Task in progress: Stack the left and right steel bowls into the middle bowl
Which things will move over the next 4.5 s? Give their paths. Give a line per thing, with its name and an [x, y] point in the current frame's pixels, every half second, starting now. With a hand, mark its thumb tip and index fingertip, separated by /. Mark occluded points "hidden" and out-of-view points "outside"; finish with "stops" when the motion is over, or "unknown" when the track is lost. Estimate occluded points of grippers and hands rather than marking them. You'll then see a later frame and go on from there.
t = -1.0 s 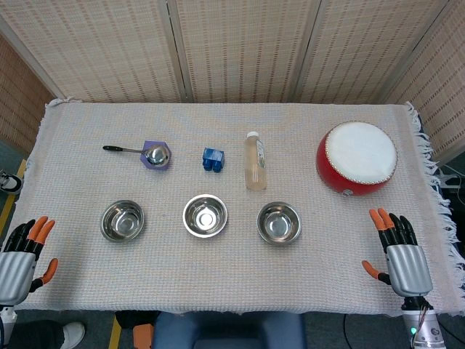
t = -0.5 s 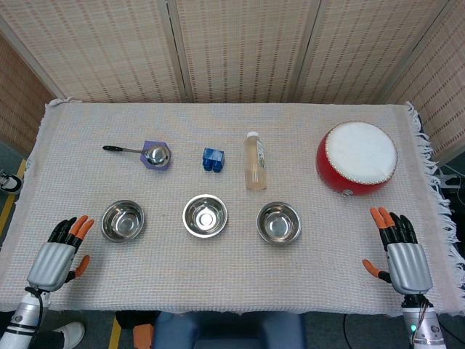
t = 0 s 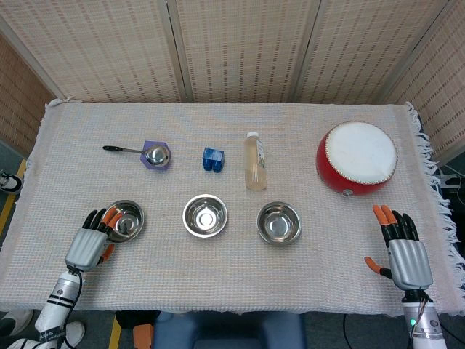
steel bowl: [122, 221] [126, 222] [151, 208] [197, 213] [203, 215] stops
steel bowl: [279, 222] [279, 222] [279, 222] [279, 222] [279, 222] [279, 222] [280, 222] [243, 211] [211, 214] [204, 214]
left robot hand: [113, 246]/[121, 213] [120, 239]/[122, 209] [144, 228]/[148, 198] [182, 233]/[194, 203] [179, 241]/[195, 213] [110, 249]/[115, 214] [98, 246]/[102, 212] [78, 255]/[76, 220] [69, 256]/[65, 221] [65, 258]/[61, 222]
right robot hand: [366, 258]/[376, 207] [366, 258]/[376, 207] [366, 259]/[376, 207] [367, 258]/[378, 207] [359, 259]/[365, 207] [302, 254]/[289, 214] [282, 244]/[275, 204] [249, 231]/[238, 190] [219, 230]/[199, 197] [278, 232]/[263, 190]

